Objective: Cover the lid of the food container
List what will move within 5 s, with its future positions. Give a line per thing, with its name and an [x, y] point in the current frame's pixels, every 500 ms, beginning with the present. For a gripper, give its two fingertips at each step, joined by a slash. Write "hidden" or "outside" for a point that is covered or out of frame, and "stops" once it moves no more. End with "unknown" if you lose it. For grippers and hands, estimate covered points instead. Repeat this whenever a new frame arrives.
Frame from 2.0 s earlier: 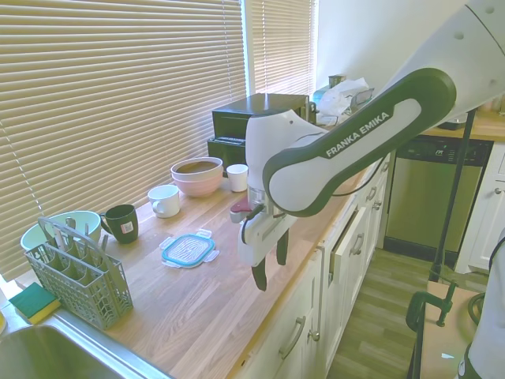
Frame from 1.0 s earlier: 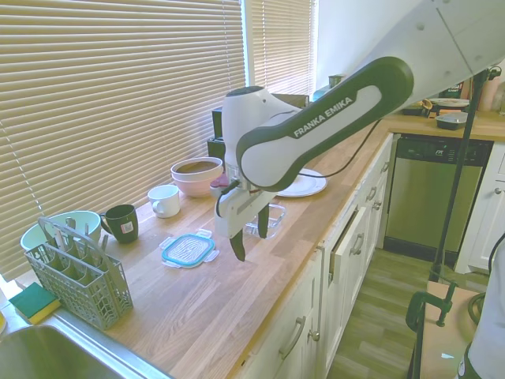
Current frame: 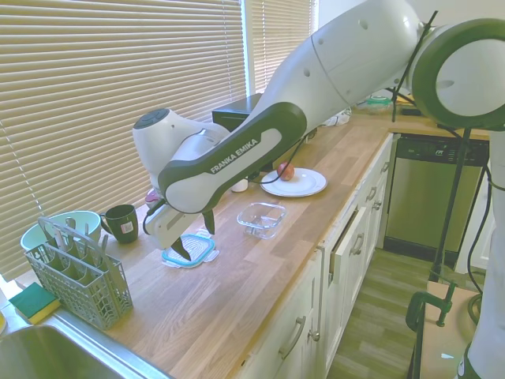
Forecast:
clear lid with blue rim: [188, 249] [188, 249] [188, 249] [190, 247] [192, 245] [195, 242] [197, 240] [197, 239] [193, 238] [189, 238] [189, 242]
robot gripper: [190, 261]/[213, 235] [172, 268]/[194, 241] [172, 270]/[193, 242] [177, 268]/[196, 242] [182, 264]/[195, 246] [187, 260]/[195, 250] [189, 257]/[193, 252] [187, 252]/[189, 249] [185, 240]/[188, 237] [184, 230]/[187, 226] [188, 224]/[191, 220]

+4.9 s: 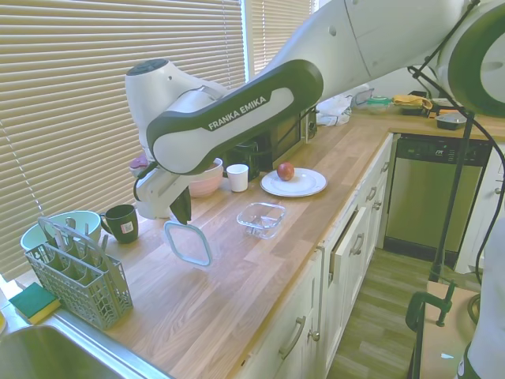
clear lid with blue rim: [188, 243] [200, 237] [221, 227] [244, 216] [258, 207] [263, 204] [264, 204] [262, 202] stops
robot gripper: [186, 225]/[189, 221] [198, 218]/[202, 213] [221, 207]/[225, 202] [245, 196]/[249, 192] [258, 188]/[262, 184] [265, 183]/[269, 180] [266, 182]/[270, 179] [264, 179]/[268, 176] [261, 176]/[265, 174] stops

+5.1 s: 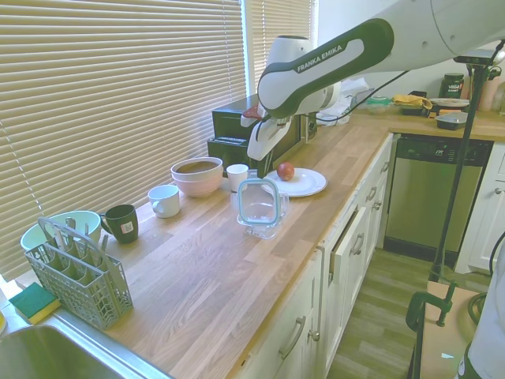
clear lid with blue rim: [259, 201] [267, 201] [264, 203] [261, 206] [262, 208] [260, 211] [258, 214] stops
robot gripper: [260, 178]/[264, 176] [274, 179]/[277, 177] [272, 182]/[275, 179] [271, 186]/[274, 184] [276, 192]/[279, 190] [275, 197]/[278, 195] [273, 201]/[278, 198] [271, 204]/[279, 198] [266, 208]/[279, 199] stops

